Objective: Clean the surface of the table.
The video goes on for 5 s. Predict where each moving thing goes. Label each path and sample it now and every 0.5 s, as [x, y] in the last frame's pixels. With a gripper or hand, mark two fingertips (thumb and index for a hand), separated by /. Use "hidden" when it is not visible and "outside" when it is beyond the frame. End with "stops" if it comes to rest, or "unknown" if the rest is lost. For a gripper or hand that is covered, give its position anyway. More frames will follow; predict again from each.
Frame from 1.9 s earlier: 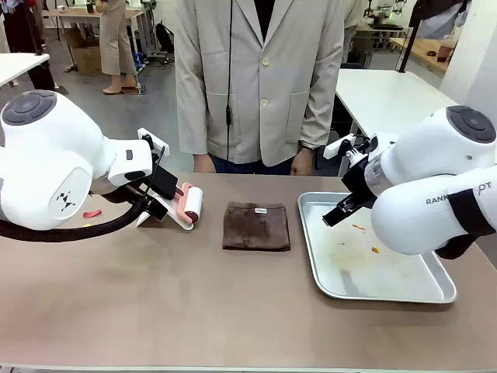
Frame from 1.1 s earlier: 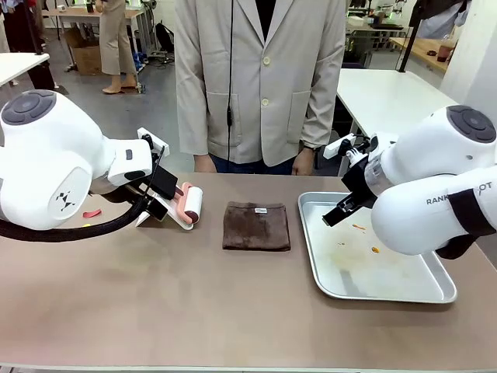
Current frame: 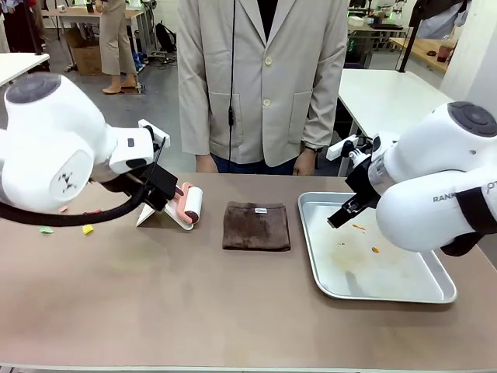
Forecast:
robot's left gripper: [161, 211]/[134, 194] [149, 166]/[117, 149] [157, 141]/[119, 129] [154, 149]/[117, 135] [153, 149]/[117, 135] [156, 143]/[123, 137] [60, 150]/[46, 172] [15, 178]/[8, 210] [17, 170]/[17, 209] [24, 171]/[21, 211] [41, 165]/[33, 203]
robot's right gripper: [356, 205]/[331, 223] [390, 204]/[360, 214] [453, 195]/[421, 184] [446, 199]/[416, 186] [448, 197]/[418, 184] [449, 197]/[421, 181] [485, 198]/[478, 163] outside outside outside outside

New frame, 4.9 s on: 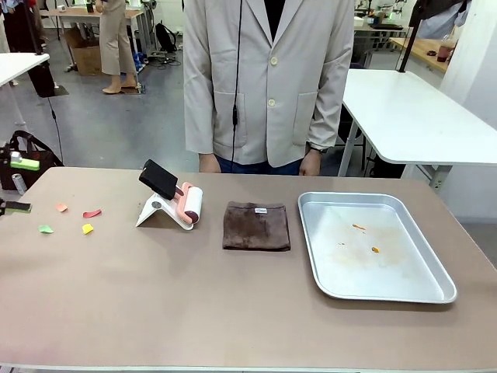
robot's left gripper: [35, 170]/[29, 209] [62, 137]/[49, 171] [119, 118]/[102, 144] [132, 140]/[110, 158] [154, 169]/[130, 187] [156, 174]/[130, 192] [156, 172]/[131, 190] [159, 172]/[134, 189] [166, 171]/[142, 191] [169, 172]/[145, 193] [167, 173]/[143, 195]
robot's right gripper: outside [446, 185]/[427, 158] [348, 176]/[314, 168] [305, 194]/[268, 193] [301, 203]/[265, 202] [299, 207]/[264, 203] [299, 207]/[264, 203] [296, 215]/[262, 211] [292, 219]/[259, 214] [292, 226]/[260, 219] [291, 228]/[258, 222]

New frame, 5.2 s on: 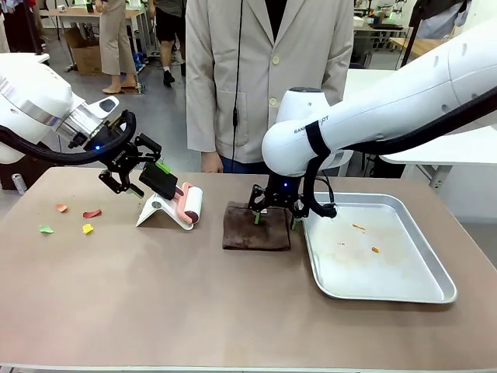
pink lint roller with black handle: [174, 193] [174, 193] [174, 193] [174, 193] [175, 193] [174, 192] [174, 185] [172, 165] [148, 159] [112, 155] [63, 162]
brown cloth: [256, 227] [256, 227] [257, 227] [257, 227] [258, 227] [258, 227] [256, 225] [247, 217] [228, 192] [261, 212] [346, 190]
robot's left gripper: [168, 172]/[145, 194] [170, 168]/[146, 191] [170, 166]/[148, 189] [164, 180]/[158, 186] [161, 180]/[160, 181] [165, 175]/[159, 181] [164, 172]/[159, 178] [159, 151]/[155, 158] [133, 147]/[132, 154] [91, 145]/[92, 154] [46, 158]/[49, 166]
robot's right gripper: [290, 227]/[258, 221] [291, 228]/[258, 222] [291, 229]/[258, 223] [284, 229]/[265, 225] [281, 229]/[267, 227] [274, 228]/[270, 227] [274, 228]/[270, 227] [261, 208]/[258, 206] [235, 180]/[233, 178] [270, 196]/[269, 192] [353, 178]/[354, 174]

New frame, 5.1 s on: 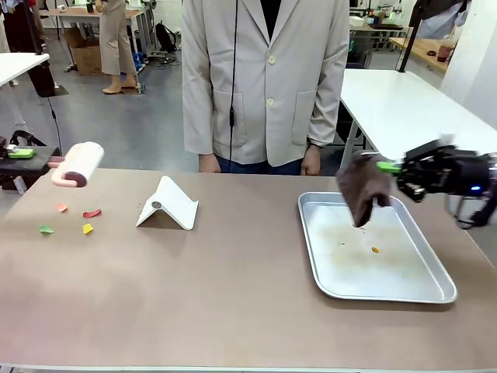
pink lint roller with black handle: [53, 163] [25, 162] [23, 160] [23, 161] [23, 161] [23, 161] [23, 161] [22, 163] [21, 171] [16, 187] [8, 213]
brown cloth: [363, 186] [427, 197] [427, 204] stops
hand on the left: [219, 173]/[214, 178] [219, 173]/[214, 178] [219, 173]/[214, 178] [219, 172]/[213, 178] [221, 165]/[216, 171] [226, 141]/[219, 149] [177, 143]/[155, 153] [138, 145]/[105, 156] stops
robot's left gripper: [37, 158]/[40, 166] outside/[1, 169] outside outside outside outside outside outside outside outside outside
robot's right gripper: [371, 173]/[372, 169] [439, 182]/[440, 178] [441, 190]/[442, 187] stops

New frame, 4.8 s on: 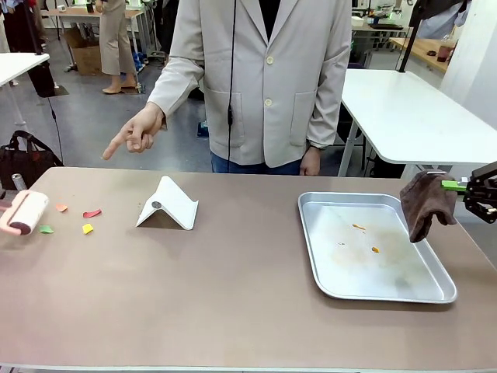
pink lint roller with black handle: [11, 209] [5, 220] [9, 220] [25, 218] [48, 216] [70, 217] [78, 215] [45, 187] [20, 176] [6, 180] [1, 190]
green paper scrap: [46, 229] [46, 229] [46, 229] hidden [78, 216] hidden hidden hidden hidden hidden hidden
hand on the left: [137, 148]/[104, 159] [137, 148]/[105, 159] [138, 149]/[108, 160] [173, 149]/[157, 152] [199, 168]/[192, 173] outside [207, 173]/[200, 180] [228, 172]/[223, 177] [241, 171]/[238, 175] [244, 170]/[246, 173] [239, 170]/[239, 175]
hand on the right: [301, 173]/[305, 178] [301, 173]/[305, 178] [301, 173]/[305, 178] [297, 173]/[302, 179] [292, 173]/[297, 179] [293, 178]/[298, 184] [297, 175]/[301, 181] [288, 173]/[293, 179] [291, 173]/[296, 179] [305, 175]/[309, 181] [300, 176]/[304, 181]
robot's left gripper: outside outside outside outside [26, 205]/[24, 212] [53, 207]/[50, 214] [62, 207]/[59, 213] [27, 178]/[26, 186] outside outside outside

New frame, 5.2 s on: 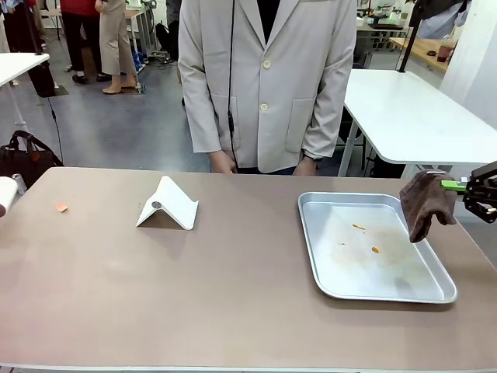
pink lint roller with black handle: [2, 195] [7, 192] [11, 186] [14, 189] [19, 195] [28, 197] [43, 197] [59, 197] [36, 177] [2, 152] [2, 165]
green paper scrap: hidden hidden hidden hidden hidden hidden hidden [97, 204] [56, 182] [4, 153] [2, 168]
yellow paper scrap: hidden [15, 179] [24, 176] [30, 180] [37, 186] [40, 189] hidden hidden hidden hidden hidden
hand on the left: [235, 170]/[232, 176] [226, 171]/[221, 177] [212, 173]/[207, 179] [217, 173]/[212, 180] stops
hand on the right: [294, 176]/[298, 181] [296, 176]/[301, 181] [299, 176]/[304, 181] [301, 176]/[306, 181] stops
robot's left gripper: outside outside outside outside outside [5, 189]/[3, 195] [25, 188]/[23, 194] [45, 190]/[43, 196] [22, 161]/[22, 169] outside outside

